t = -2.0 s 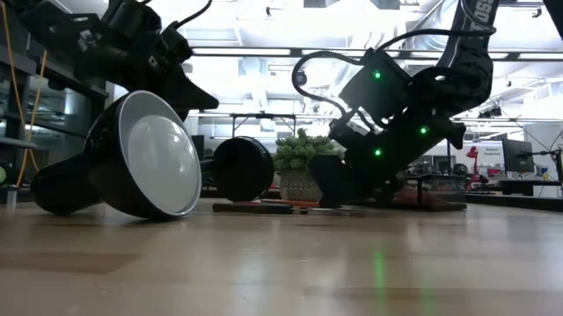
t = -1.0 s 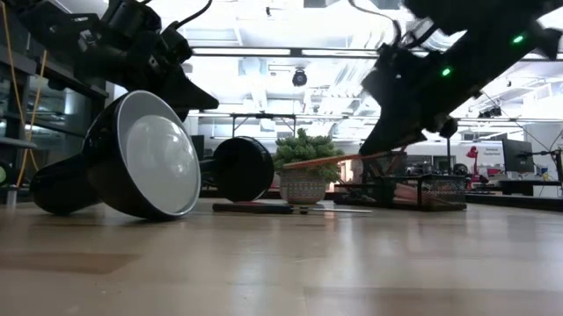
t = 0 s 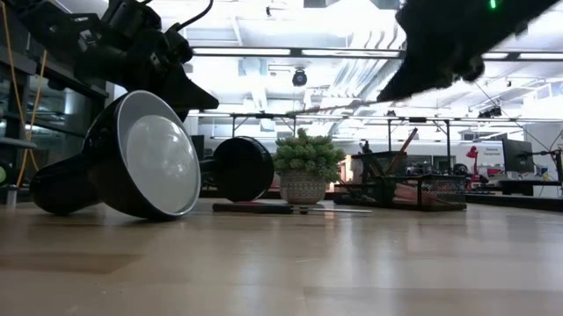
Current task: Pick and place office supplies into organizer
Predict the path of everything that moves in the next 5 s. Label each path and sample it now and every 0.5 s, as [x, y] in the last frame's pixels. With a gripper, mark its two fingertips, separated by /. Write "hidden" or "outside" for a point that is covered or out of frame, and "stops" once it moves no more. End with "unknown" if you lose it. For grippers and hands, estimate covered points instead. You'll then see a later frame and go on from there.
orange pencil: [345, 106] [368, 107] [391, 107] [414, 107] [406, 146] stops
robot's right gripper: [380, 100]/[380, 100] [412, 54]/[413, 54] [420, 77]/[420, 77] [426, 92]/[427, 92] [416, 110]/[417, 110] [412, 101]/[412, 101] [410, 64]/[410, 64] [344, 95]/[344, 95] [274, 163]/[274, 163] [237, 180]/[239, 180] [233, 189]/[241, 188]

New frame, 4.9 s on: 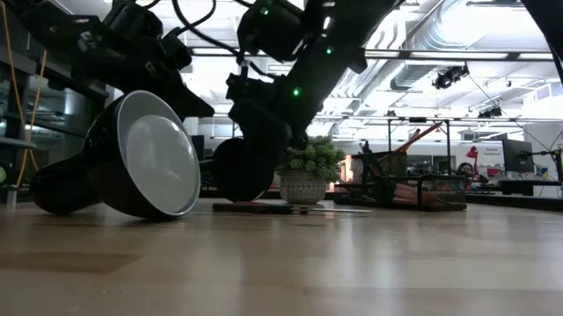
black and red scissors: [283, 209] [282, 208] [282, 208] [279, 208] [277, 208] [295, 208] [322, 209] [331, 210] stops
robot's right gripper: [234, 183]/[241, 182] [233, 208]/[241, 206] [236, 212]/[245, 211] [244, 239]/[252, 236] [250, 244]/[250, 243] [251, 244]/[251, 244] [286, 198]/[286, 197] [286, 184]/[286, 184] [283, 193]/[287, 192] [284, 211]/[287, 209] [286, 218]/[288, 217]

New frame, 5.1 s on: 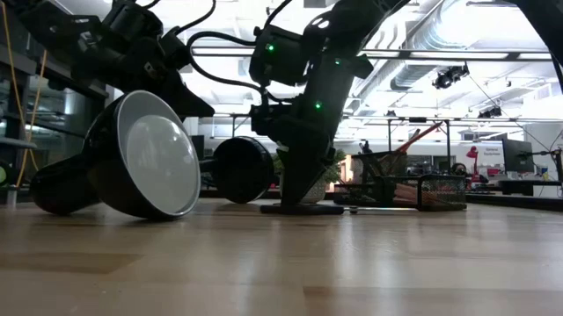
orange pencil: [406, 146] [406, 146] [406, 146] [406, 146] [406, 146] [406, 146] [406, 146] [406, 146] [406, 146] [396, 157] [395, 159]
black and red scissors: [331, 210] [330, 176] [346, 119] [369, 86] [390, 68] [403, 83] [393, 75] [371, 89] [363, 104] [362, 131] [362, 143]
robot's right gripper: [287, 218]/[288, 218] [283, 186]/[285, 186] [301, 116]/[302, 115] [329, 88]/[330, 85] [347, 59]/[350, 55] [373, 70]/[378, 68] [375, 55]/[380, 54] [361, 61]/[365, 63] [353, 78]/[357, 80] [349, 105]/[352, 106] [345, 120]/[351, 123]

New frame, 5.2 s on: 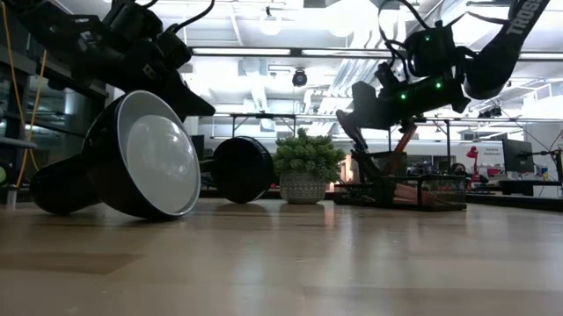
black and red scissors: [362, 148] [364, 153] [366, 158] stops
robot's left gripper: [213, 112]/[213, 112] [213, 112]/[213, 112] [213, 112]/[213, 112] [212, 110]/[212, 110] [212, 109]/[212, 109] [216, 102]/[216, 102] stops
robot's right gripper: [343, 121]/[350, 124] [342, 115]/[350, 118] [325, 88]/[332, 92] [302, 84]/[302, 85] [343, 97]/[343, 97] [403, 77]/[403, 77] [430, 50]/[430, 50] [441, 62]/[441, 62] [453, 68]/[453, 68] stops

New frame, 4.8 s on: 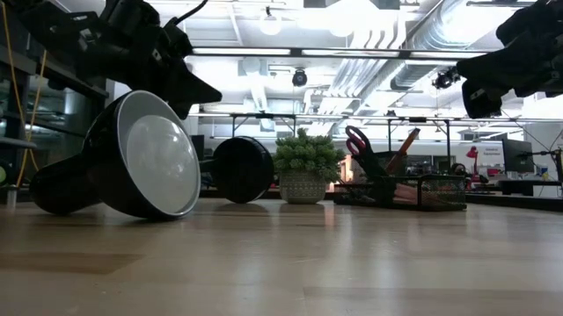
robot's left gripper: [220, 97]/[220, 97] [204, 102]/[204, 102] [165, 87]/[165, 87] [149, 75]/[149, 75] [140, 64]/[140, 64] [133, 58]/[133, 58] [127, 56]/[127, 56] [120, 53]/[120, 53] stops

